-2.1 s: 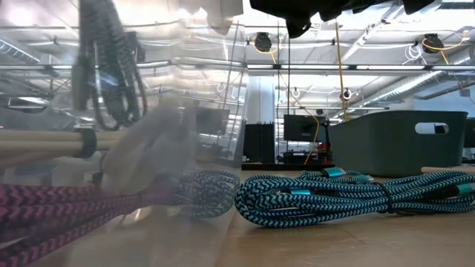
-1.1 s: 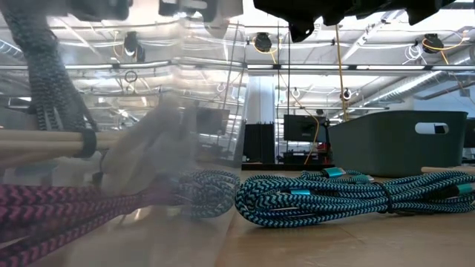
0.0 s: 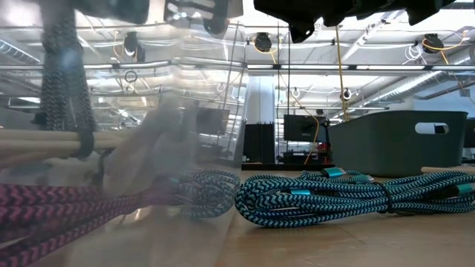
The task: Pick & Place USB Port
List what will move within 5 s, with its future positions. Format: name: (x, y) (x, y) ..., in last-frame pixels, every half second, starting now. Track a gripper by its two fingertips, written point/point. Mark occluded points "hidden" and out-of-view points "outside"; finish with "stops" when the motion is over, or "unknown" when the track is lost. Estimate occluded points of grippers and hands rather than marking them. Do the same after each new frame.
black-and-white braided cable: (65, 89) (48, 162) (47, 176) (45, 179) stops
white coiled cable: (148, 154) (147, 159) (140, 168) (140, 169) (140, 169) (140, 169) (140, 169) (131, 160) (119, 142) stops
robot's left gripper: outside outside (69, 1)/outside (216, 12)/(200, 7) (108, 34)/(101, 30) (141, 79)/(86, 58) (109, 143)/(38, 128) (90, 135)/(88, 135) (136, 134)/(136, 134) (125, 120)/(94, 114) (144, 117)/(65, 95)
robot's right gripper: (259, 1)/(257, 5) (259, 1)/(257, 5) (258, 3)/(256, 8) (259, 8)/(257, 12) (260, 11)/(258, 15) (259, 9)/(258, 13) (260, 10)/(258, 14) (260, 10)/(258, 14) (260, 10)/(258, 15) stops

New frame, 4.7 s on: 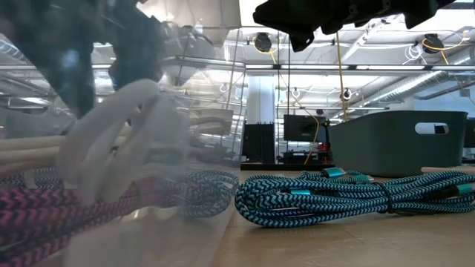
white coiled cable: (119, 142) (119, 142) (105, 140) (115, 133) (145, 111) (141, 53) (108, 64) (74, 75) (41, 85) (55, 63) (66, 55)
cream cable with black strap: (82, 148) (82, 148) (75, 158) (70, 162) (67, 132) (70, 58) (70, 57) (70, 56) (70, 56) (80, 49) (88, 42)
pink braided cable: (78, 214) (78, 214) (80, 216) (82, 220) (98, 218) stops
clear plastic bin: (119, 133) (119, 133) (117, 133) (117, 133) (124, 133) (129, 133) stops
robot's left gripper: (143, 123)/(85, 111) (134, 119)/(50, 95) (132, 172)/(38, 162) (108, 168)/(95, 166) (116, 138)/(114, 138) (127, 87)/(125, 87) (152, 90)/(151, 90) (91, 97)/(90, 97) (76, 95)/(74, 95) (103, 83)/(86, 85) (106, 69)/(87, 70)

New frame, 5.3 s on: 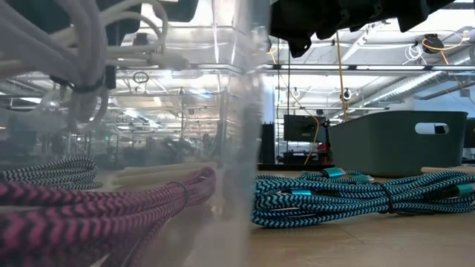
white coiled cable: (59, 59) (88, 113) (104, 142) (104, 142) (104, 142) (99, 151) (100, 154) (100, 153) hidden (89, 154) (89, 154)
cream cable with black strap: (85, 46) (90, 121) (93, 162) (93, 162) (93, 162) (92, 162) (92, 165) (91, 172) (89, 182) stops
clear plastic bin: (130, 133) (130, 133) (130, 133) (130, 133) (130, 133) (130, 133) (130, 133) (130, 133) (125, 133) (119, 133) (119, 133)
robot's left gripper: (104, 80)/(86, 81) (148, 98)/(86, 110) (161, 58)/(110, 68) (131, 58)/(130, 58) (119, 86)/(119, 86) (32, 114)/(32, 114) (72, 91)/(72, 91) (76, 143)/(76, 143) (25, 193)/(25, 193) (181, 29)/(181, 29) (180, 36)/(180, 36)
robot's right gripper: (254, 20)/(253, 24) (255, 23)/(254, 26) (255, 25)/(254, 28) (255, 25)/(254, 29) (255, 29)/(254, 33) (255, 31)/(254, 34) (256, 32)/(255, 35) (256, 34)/(255, 37) (256, 35)/(255, 38) (257, 36)/(256, 39) (259, 42)/(258, 45)

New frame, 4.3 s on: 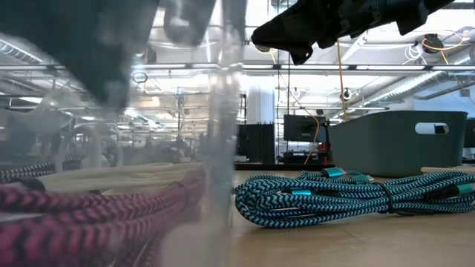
tan coiled cable: hidden hidden hidden hidden hidden hidden hidden (189, 85) (192, 56) (198, 47) (201, 46)
robot's left gripper: (113, 97)/(113, 97) outside (164, 98)/(164, 98) (197, 134)/(197, 134) (152, 150)/(150, 147) (154, 160)/(157, 158) (144, 188)/(145, 190) (177, 113)/(179, 113) (177, 55)/(180, 54) (180, 54)/(183, 53) (184, 50)/(187, 50)
robot's right gripper: (256, 35)/(255, 38) (258, 40)/(257, 44) (259, 43)/(258, 47) (259, 46)/(258, 49) (260, 49)/(259, 52) (260, 48)/(259, 52) (260, 49)/(260, 52) (258, 48)/(258, 51) (252, 32)/(253, 35) (236, 21)/(244, 33) (235, 21)/(241, 33)

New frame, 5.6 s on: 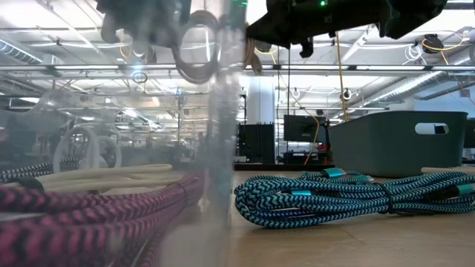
tan coiled cable: (208, 47) (283, 45) (331, 56) (356, 75) (359, 95) hidden hidden hidden hidden hidden hidden
robot's right gripper: (248, 34)/(249, 35) (298, 16)/(299, 16) (347, 44)/(347, 44) (362, 41)/(363, 41) (370, 67)/(370, 67) (379, 107)/(379, 107) (394, 121)/(397, 121) (381, 117)/(395, 116) (341, 70)/(350, 81) (373, 7)/(359, 37) outside/(387, 3)

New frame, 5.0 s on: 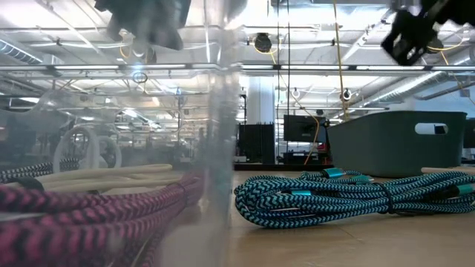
teal braided cable: (304, 185) (304, 185) (304, 186) (300, 188) (306, 184) (229, 96) (240, 38) (263, 9) hidden (163, 30) (210, 17)
robot's left gripper: (189, 46)/(191, 45) (189, 46)/(191, 46) (191, 47)/(193, 47) (191, 47)/(193, 47) (191, 47)/(193, 47) (183, 44)/(185, 44) (142, 25)/(144, 24) (143, 31)/(145, 30) (144, 33)/(146, 33) (145, 38)/(147, 37) (145, 39)/(147, 38)
robot's right gripper: outside/(387, 3) (350, 42)/(326, 69) (334, 114)/(314, 125) (312, 173)/(299, 175) (311, 168)/(309, 168) (233, 88)/(233, 88) outside outside outside (181, 20)/(180, 20) outside

